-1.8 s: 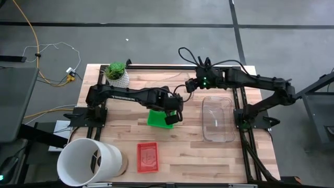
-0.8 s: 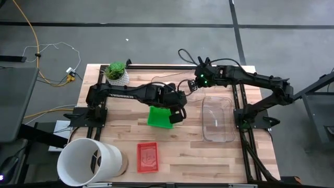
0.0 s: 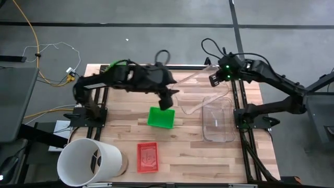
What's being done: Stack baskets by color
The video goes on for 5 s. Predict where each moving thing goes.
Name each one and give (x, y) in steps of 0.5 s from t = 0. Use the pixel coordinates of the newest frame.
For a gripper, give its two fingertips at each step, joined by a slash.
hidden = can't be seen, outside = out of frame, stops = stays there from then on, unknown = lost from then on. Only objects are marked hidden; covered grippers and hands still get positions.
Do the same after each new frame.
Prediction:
clear plastic basket: (200, 90) (220, 109) (229, 112) (226, 115) (223, 119) (222, 121) stops
robot's left gripper: (177, 84)/(179, 91) (160, 84)/(162, 92) (158, 92)/(159, 99) (158, 91)/(159, 99) (158, 91)/(159, 99) (158, 91)/(159, 99) (158, 91)/(159, 99) (158, 90)/(160, 98) (160, 89)/(160, 90) (158, 90)/(158, 90) (140, 96)/(140, 96)
robot's right gripper: (214, 74)/(214, 74) (219, 85)/(219, 85) (220, 88)/(220, 88) (216, 95)/(216, 95) (213, 100)/(213, 100) (213, 102)/(213, 102) (213, 98)/(213, 91) (212, 93)/(213, 87) (207, 87)/(208, 87) (207, 90)/(207, 90) (207, 91)/(207, 91)

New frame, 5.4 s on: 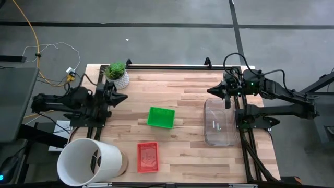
robot's left gripper: (128, 96)/(128, 96) (127, 101)/(127, 101) (132, 110)/(132, 110) stops
robot's right gripper: (207, 91)/(207, 91) (207, 91)/(207, 91) (207, 91)/(207, 91) (214, 94)/(214, 94) (222, 99)/(222, 99) (215, 103)/(215, 103) (210, 110)/(210, 110) (210, 109)/(210, 109) (210, 109)/(210, 109) (210, 112)/(210, 112) (210, 112)/(210, 112)

